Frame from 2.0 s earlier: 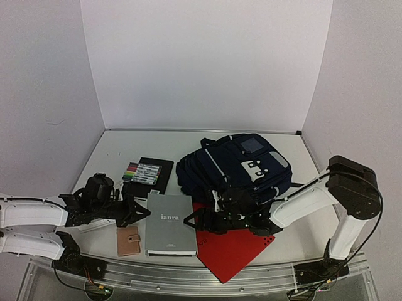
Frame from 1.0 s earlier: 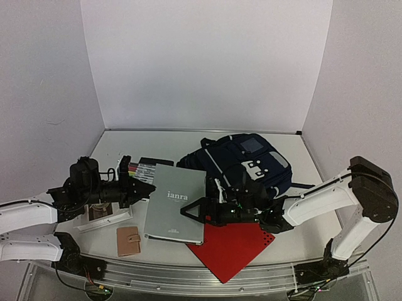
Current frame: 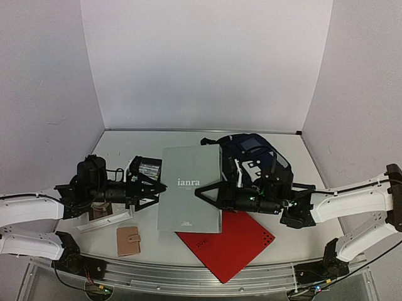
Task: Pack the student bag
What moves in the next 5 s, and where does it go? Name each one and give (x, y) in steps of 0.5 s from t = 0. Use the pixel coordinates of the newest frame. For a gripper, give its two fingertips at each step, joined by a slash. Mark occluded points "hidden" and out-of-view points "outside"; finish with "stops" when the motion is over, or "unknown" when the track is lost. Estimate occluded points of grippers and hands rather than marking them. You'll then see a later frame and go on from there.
gray ianra book: (190, 189) (186, 182) (182, 174) (154, 153) (144, 162) (145, 170) (159, 172) (178, 174) (195, 176) (212, 177) (219, 173)
navy backpack: (234, 171) (234, 171) (234, 171) (234, 171) (234, 171) (234, 171) (234, 172) (234, 173) (233, 174) (229, 174) (215, 176)
left gripper: (166, 187)/(161, 200) (172, 186)/(165, 194) (168, 176)/(166, 179) (144, 154)/(139, 163) (134, 163)/(129, 173) (134, 170)/(128, 181) (148, 172)/(141, 182) (166, 174)/(159, 182) (184, 175)/(177, 182) (203, 173)/(195, 180) (207, 169)/(202, 177)
right gripper: (195, 192)/(197, 194) (193, 185)/(197, 190) (193, 178)/(200, 187) (211, 164)/(214, 179) (200, 181)/(207, 193) (198, 185)/(204, 194) (203, 175)/(207, 182) (209, 162)/(212, 168) (212, 153)/(214, 158) (206, 157)/(208, 162) (194, 159)/(196, 164)

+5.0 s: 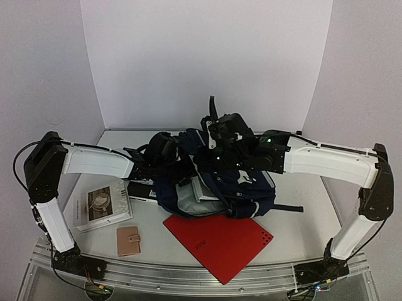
gray ianra book: (219, 173) (216, 171) (222, 171) (222, 172) (230, 172) hidden hidden hidden hidden hidden hidden
navy backpack: (215, 176) (209, 173) (209, 176) (209, 176) (213, 176) (230, 176) (237, 179) stops
left gripper: (207, 169)/(202, 177) (202, 168)/(198, 175) (196, 165)/(193, 171) (202, 168)/(198, 176) (211, 170)/(206, 179) (175, 164)/(167, 174) (114, 169)/(95, 188) (107, 174)/(89, 194) (102, 179)/(86, 200) (99, 181)/(85, 203) (98, 175)/(83, 196)
right gripper: (194, 159)/(196, 164) (191, 156)/(192, 161) (195, 157)/(197, 162) (195, 158)/(197, 162) (199, 159)/(201, 164) (219, 167)/(221, 171) (180, 179)/(185, 191) (154, 193)/(159, 202) (132, 207)/(136, 213) (121, 209)/(123, 212) (124, 204)/(126, 206)

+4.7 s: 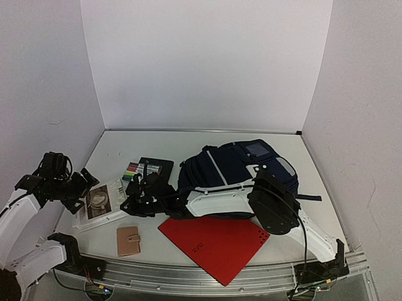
white book with coffee photo: (100, 203) (105, 201) (139, 175) (173, 196) (165, 198) (166, 194) (169, 187) (154, 172) (138, 173) (150, 178) (162, 183)
left gripper: (99, 182)/(84, 203) (97, 169)/(82, 190) (107, 151)/(94, 168) (121, 153)/(116, 164) (142, 166)/(136, 176) (150, 179)/(148, 182) (153, 177)/(151, 179) (139, 162)/(134, 171) (125, 164)/(119, 173) (136, 168)/(131, 176) (147, 173)/(143, 178)
right gripper: (120, 206)/(122, 209) (127, 202)/(129, 204) (151, 157)/(153, 159) (184, 164)/(186, 166) (181, 160)/(183, 162) (187, 148)/(189, 150) (195, 154)/(197, 157) (207, 151)/(210, 169) (192, 201)/(202, 216) (199, 189)/(207, 200) (207, 178)/(211, 184)

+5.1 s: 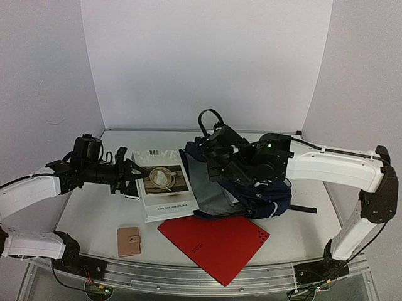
navy backpack: (233, 181) (236, 182) (238, 186) (233, 187) (227, 187) (228, 187) (225, 186) (225, 186) (225, 186) (233, 183) (239, 179)
white book with coffee photo: (165, 184) (186, 183) (198, 189) (198, 193) (209, 190) (212, 186) (205, 188) (206, 188) (209, 189) (217, 186) (223, 179)
left gripper: (150, 174)/(146, 179) (172, 171)/(168, 176) (183, 176)/(179, 182) (183, 180)/(180, 184) (198, 176)/(194, 181) (202, 171)/(199, 177) (192, 162)/(187, 169) (187, 182)/(184, 185) (194, 202)/(191, 205) (203, 204)/(200, 207) (200, 187)/(198, 190)
right gripper: (209, 175)/(212, 179) (212, 174)/(215, 178) (213, 171)/(216, 176) (208, 174)/(211, 179) (200, 177)/(203, 182) (199, 177)/(201, 182) (204, 176)/(207, 181) (204, 176)/(207, 181) (204, 176)/(206, 181) (205, 179)/(208, 183) (210, 174)/(212, 179)

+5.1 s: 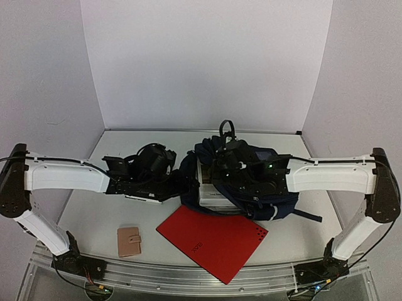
navy backpack: (240, 179) (256, 171) stops
white book with coffee photo: (224, 177) (243, 166) hidden hidden hidden hidden hidden hidden hidden hidden hidden
red folder: (212, 234) (212, 234) (212, 234) (212, 234) (211, 233) (201, 232) (190, 231) (188, 230) (187, 225) (185, 204) (191, 184)
tan wallet: (129, 242) (129, 242) (129, 242) (129, 242) (129, 242) (127, 242) (123, 243) (122, 243) stops
left gripper: (200, 184)/(197, 187) (177, 197)/(174, 199) (179, 201)/(176, 204) (183, 205)/(180, 207) (186, 208)/(183, 210) (180, 211)/(177, 213) (170, 214)/(166, 216) (169, 213)/(165, 216) (165, 209)/(162, 212) (161, 193)/(157, 196) (152, 173)/(148, 177)
right gripper: (210, 173)/(213, 177) (223, 161)/(225, 165) (234, 187)/(238, 192) (245, 216)/(251, 221) (247, 233)/(253, 237) (238, 228)/(243, 232) (229, 217)/(235, 222) (229, 218)/(235, 222) (229, 211)/(233, 215) (230, 184)/(232, 187) (232, 168)/(234, 170)

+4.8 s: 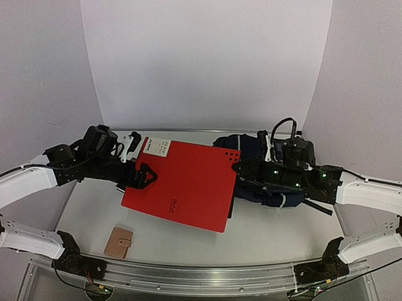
red folder: (183, 184) (202, 183) (199, 191) (194, 201) (191, 207) (188, 213) (181, 197) (182, 162) (181, 140) (182, 139) (192, 135)
left gripper: (157, 177)/(153, 181) (144, 168)/(141, 172) (177, 158)/(169, 145) (198, 163)/(193, 143) (204, 174)/(202, 161) (202, 179)/(201, 174) (188, 161)/(187, 158) (161, 129)/(160, 130) (146, 115)/(144, 120) (143, 117)/(140, 124) (142, 120)/(137, 138)
right gripper: (232, 166)/(234, 169) (233, 170)/(235, 173) (229, 172)/(231, 175) (227, 178)/(229, 180) (226, 182)/(228, 184) (224, 179)/(227, 180) (225, 152)/(234, 163) (227, 149)/(238, 172) (199, 164)/(211, 187) (194, 163)/(202, 180) (203, 152)/(206, 159)

